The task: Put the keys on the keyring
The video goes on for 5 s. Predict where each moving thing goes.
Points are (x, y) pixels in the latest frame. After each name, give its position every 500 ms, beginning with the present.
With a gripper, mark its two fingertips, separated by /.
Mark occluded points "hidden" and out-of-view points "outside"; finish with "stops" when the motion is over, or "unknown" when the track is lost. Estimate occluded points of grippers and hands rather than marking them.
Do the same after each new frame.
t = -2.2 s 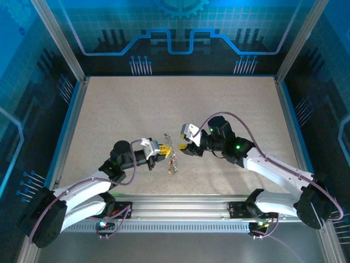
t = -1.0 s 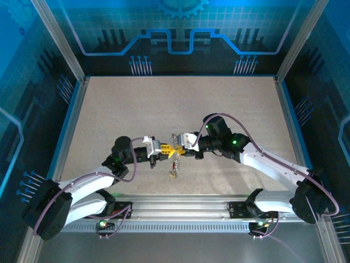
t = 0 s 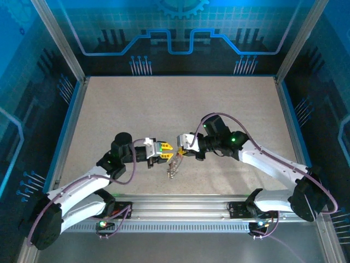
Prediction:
large metal keyring with small rings and tagged keys: (178, 159) (178, 159) (177, 158) (177, 156) (179, 155) (179, 153) (180, 152) (180, 151) stops
key with red tag: (181, 157) (182, 158) (180, 158) (180, 159) (181, 157) (181, 155) (183, 153) (183, 152) stops
robot's left gripper: (172, 149)/(173, 154) (173, 149)/(174, 157) (176, 152)/(177, 155) (176, 152)/(176, 152) (177, 151)/(177, 151) (177, 149)/(177, 149) (178, 148)/(178, 149) (178, 147)/(178, 147) (178, 145)/(178, 145) stops
robot's right gripper: (180, 151)/(180, 151) (179, 152)/(179, 152) (179, 153)/(179, 153) (180, 155)/(180, 150) (181, 153)/(181, 149) (182, 152)/(182, 148) (185, 151)/(185, 144) (186, 157)/(187, 148) (183, 147)/(183, 147) (183, 151)/(183, 151) (186, 149)/(187, 144)

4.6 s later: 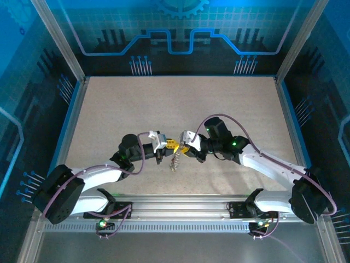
robot's right gripper: (182, 151)/(182, 150) (188, 147)/(189, 142) (186, 148)/(186, 143) (185, 147)/(185, 143) (185, 147)/(185, 146) (185, 147)/(185, 147) (185, 149)/(185, 148) (185, 150)/(185, 150) (185, 150)/(185, 150) stops

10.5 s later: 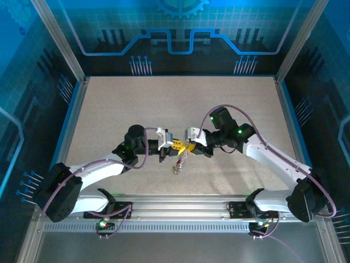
robot's left gripper: (185, 147)/(185, 148) (187, 147)/(187, 147) (187, 146)/(187, 147) (184, 151)/(184, 153) (183, 154)/(183, 154) (183, 149)/(183, 149) (184, 149)/(184, 149) (183, 145)/(184, 150) (181, 149)/(182, 154) (183, 152)/(183, 152) (183, 151)/(183, 151)

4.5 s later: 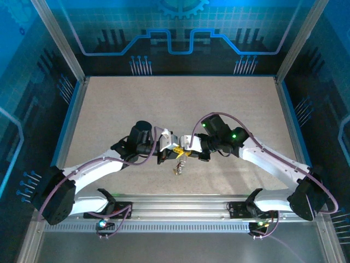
key with red tag: (185, 156) (188, 155) (186, 156) (186, 154) (188, 154) (189, 153) (188, 150) stops
robot's right gripper: (186, 153)/(186, 152) (189, 151)/(188, 148) (187, 152)/(187, 150) (186, 153)/(186, 152) (187, 152)/(187, 150) (190, 153)/(191, 145) (190, 153)/(191, 147) (188, 151)/(189, 145) (187, 149)/(188, 146) (189, 148)/(189, 148) (191, 148)/(191, 148)

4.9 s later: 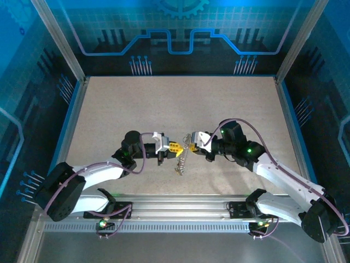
large metal keyring with small rings and tagged keys: (184, 154) (185, 154) (185, 153) (192, 151) (194, 147) (191, 146) (186, 147) (188, 150) (192, 149) (196, 148) (196, 147)
key with red tag: (189, 148) (188, 149) (186, 150) hidden hidden hidden hidden hidden hidden hidden (214, 135)
robot's left gripper: (182, 149)/(182, 150) (183, 152)/(183, 152) (181, 147)/(182, 155) (159, 129)/(172, 144) (132, 126)/(150, 131) (121, 129)/(141, 130) (122, 133)/(142, 136) (125, 132)/(145, 136) (124, 131)/(144, 136) (122, 133)/(141, 137) (119, 131)/(139, 135)
robot's right gripper: (191, 147)/(191, 147) (191, 148)/(191, 148) (190, 145)/(190, 144) (200, 139)/(199, 139) (201, 135)/(201, 135) (191, 131)/(191, 131) (190, 135)/(190, 134) (196, 133)/(196, 132) (205, 134)/(205, 133) (214, 136)/(214, 134) (219, 125)/(220, 121)

